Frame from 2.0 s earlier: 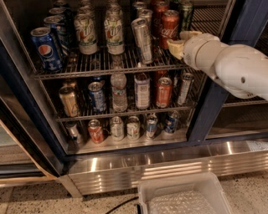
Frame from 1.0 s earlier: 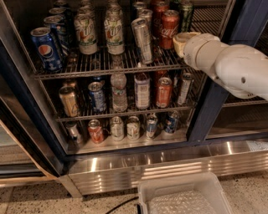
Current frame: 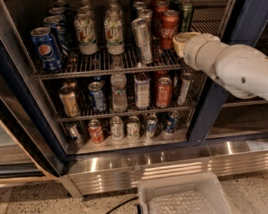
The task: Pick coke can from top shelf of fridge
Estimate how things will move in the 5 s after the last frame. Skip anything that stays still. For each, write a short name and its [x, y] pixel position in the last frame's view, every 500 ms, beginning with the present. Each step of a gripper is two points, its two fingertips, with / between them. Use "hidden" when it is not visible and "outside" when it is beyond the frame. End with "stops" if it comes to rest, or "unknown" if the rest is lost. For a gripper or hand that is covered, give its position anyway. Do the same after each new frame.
robot gripper: [173, 39]/[176, 36] [171, 40]/[178, 36] [169, 41]/[180, 34] [168, 42]/[182, 34] [169, 41]/[181, 34] [170, 40]/[179, 35] [172, 39]/[177, 36] [170, 40]/[179, 35] [169, 41]/[181, 34] [166, 41]/[182, 32] [164, 41]/[183, 30]

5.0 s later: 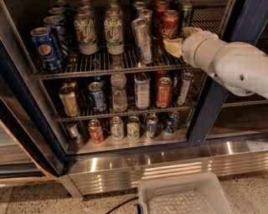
robot gripper: [164, 41]/[183, 30] [162, 37]/[181, 26] [159, 33]/[180, 21] [158, 30]/[179, 18] [160, 31]/[180, 19] [160, 30]/[179, 19] [159, 31]/[179, 20] [156, 34]/[185, 18] [160, 31]/[180, 19] [159, 31]/[179, 19] [156, 30]/[180, 17]

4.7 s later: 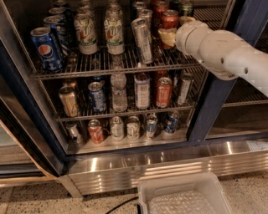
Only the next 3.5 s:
robot gripper: [159, 31]/[180, 20] [155, 29]/[180, 16] [155, 28]/[179, 15] [156, 27]/[178, 15] [156, 27]/[177, 15] [155, 27]/[177, 15] [157, 25]/[178, 13] [157, 22]/[178, 11]

